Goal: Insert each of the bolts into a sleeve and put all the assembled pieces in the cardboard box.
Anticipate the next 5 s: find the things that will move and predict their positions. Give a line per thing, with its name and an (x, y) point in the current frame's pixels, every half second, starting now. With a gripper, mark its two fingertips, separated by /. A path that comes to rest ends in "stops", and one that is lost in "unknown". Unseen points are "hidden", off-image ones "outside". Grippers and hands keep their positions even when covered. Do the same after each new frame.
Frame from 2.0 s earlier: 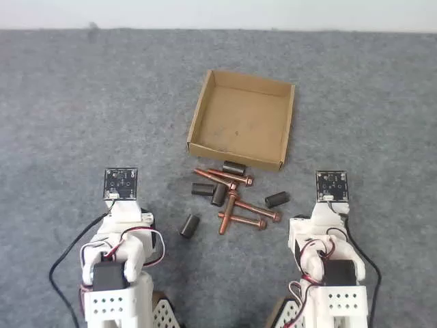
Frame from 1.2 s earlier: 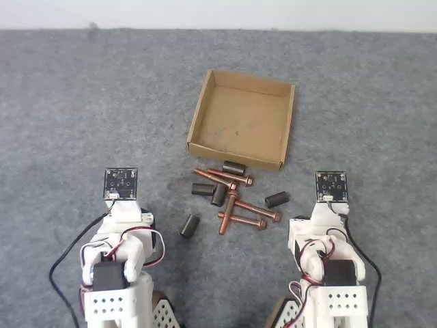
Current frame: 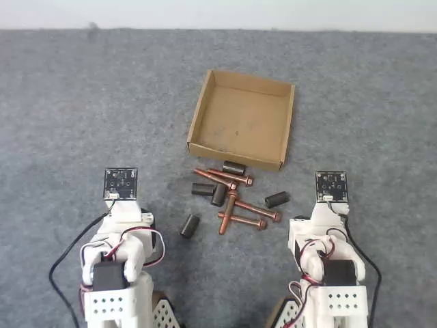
black sleeve: (277, 200) (277, 200) (277, 200) (277, 200) (277, 200) hidden hidden hidden hidden (312, 195) (334, 212)
left gripper: (132, 208)/(137, 208) (130, 204)/(136, 204) (126, 189)/(131, 189) stops
right gripper: (314, 214)/(320, 214) (315, 212)/(320, 212) (317, 204)/(322, 204) (305, 188)/(315, 186) (283, 184)/(300, 179) (281, 194)/(290, 183) (279, 204)/(279, 187) (278, 210)/(273, 191) (279, 208)/(275, 194) (295, 200)/(301, 194) (328, 210)/(340, 212)

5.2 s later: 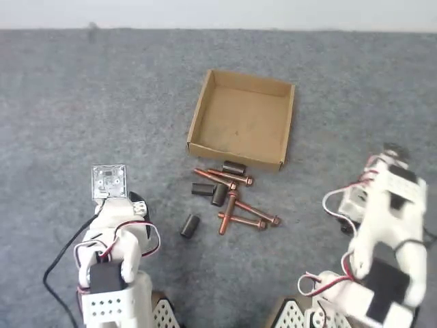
black sleeve: (349, 223) (357, 237) (363, 247) stops
left gripper: (124, 191)/(129, 191) (123, 188)/(129, 188) (125, 184)/(131, 184) (129, 165)/(136, 166) (144, 150)/(152, 153) (200, 167)/(210, 175) (239, 193)/(243, 208) (246, 199)/(244, 217) (257, 205)/(254, 221) (259, 205)/(256, 222) (261, 205)/(258, 222)
right gripper: (343, 221)/(355, 225) (352, 234)/(363, 239) (358, 243)/(369, 249) stops

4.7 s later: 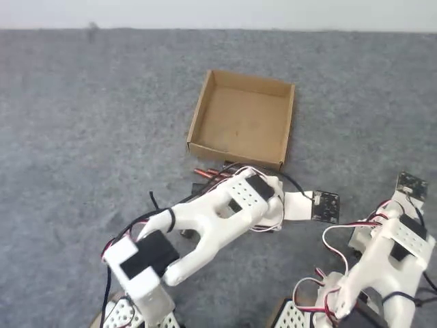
copper bolt: hidden hidden hidden hidden hidden hidden (242, 165) (208, 154) (157, 164) (138, 172) (137, 176)
left gripper: (260, 206)/(257, 222) (261, 205)/(258, 221) (258, 206)/(255, 221) (262, 208)/(260, 219) (266, 213)/(264, 222) (265, 197)/(267, 204) (249, 168)/(256, 171) (203, 146)/(212, 146) (151, 156)/(159, 154) (131, 165)/(139, 163) (132, 168)/(139, 166)

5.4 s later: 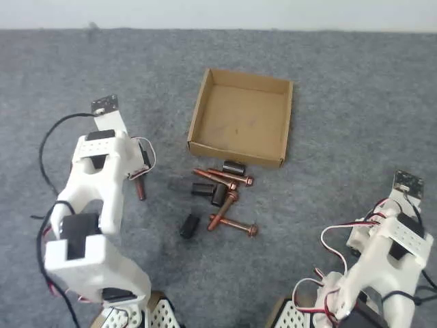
black sleeve: (361, 247) (361, 247) (361, 247) hidden hidden hidden (314, 117) (302, 115) (285, 125) (267, 145) (249, 165)
copper bolt: (137, 178) (138, 178) (137, 179) (133, 186) (129, 193) (127, 197) stops
left gripper: (132, 171)/(139, 169) (132, 171)/(140, 169) (131, 172)/(139, 169) (128, 179)/(136, 177) (125, 186)/(133, 185) (123, 190)/(131, 189) stops
right gripper: (356, 243)/(367, 249) (356, 243)/(367, 249) (356, 243)/(367, 249) (346, 200)/(358, 203) (336, 156)/(349, 157) (321, 122)/(335, 122) (307, 115)/(321, 114) (295, 112)/(309, 111) (278, 123)/(292, 121) (259, 144)/(274, 141) (241, 165)/(256, 161)

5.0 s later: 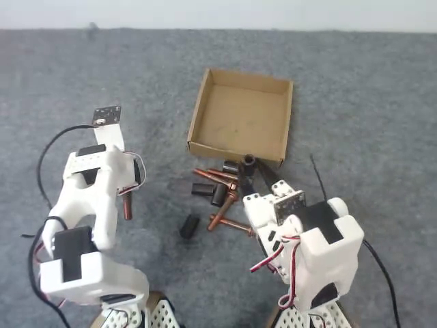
copper bolt: (127, 197) (131, 183) hidden hidden (219, 109) (224, 115) (224, 121) (238, 132) (242, 135) (244, 132) (242, 139)
left gripper: (123, 190)/(131, 189) (127, 175)/(135, 175) (158, 120)/(166, 121) (192, 109)/(200, 110) (215, 103)/(224, 105) (219, 109)/(229, 111) (219, 115)/(229, 118) (234, 128)/(243, 131) (238, 131)/(247, 135) (240, 128)/(250, 131) (238, 135)/(247, 138)

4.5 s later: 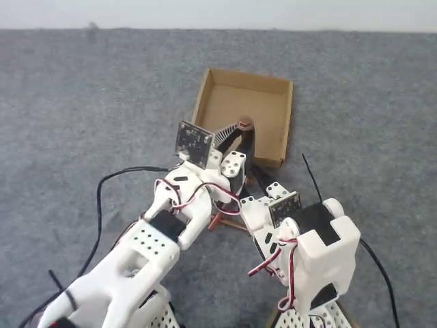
black sleeve: hidden hidden hidden hidden hidden hidden hidden hidden (248, 169) (251, 166) (258, 161)
copper bolt: (244, 132) (242, 139) (240, 150) (238, 163) (238, 165) (240, 167) (243, 169) (245, 169) (248, 168) (251, 166) (258, 160)
left gripper: (240, 128)/(250, 131) (238, 135)/(247, 138) (235, 147)/(244, 150) (233, 159)/(242, 163) (232, 161)/(242, 165) (234, 163)/(244, 168) (236, 164)/(248, 170) (231, 158)/(247, 165) (205, 158)/(223, 162) (154, 172)/(170, 174) (118, 187)/(130, 186)
right gripper: (235, 169)/(249, 164) (235, 169)/(249, 164) (235, 169)/(249, 164) (232, 170)/(247, 165) (232, 170)/(247, 165) (234, 170)/(248, 165) (237, 169)/(251, 164) (239, 168)/(253, 163) (241, 166)/(256, 162) (243, 164)/(259, 159) (250, 158)/(267, 154)

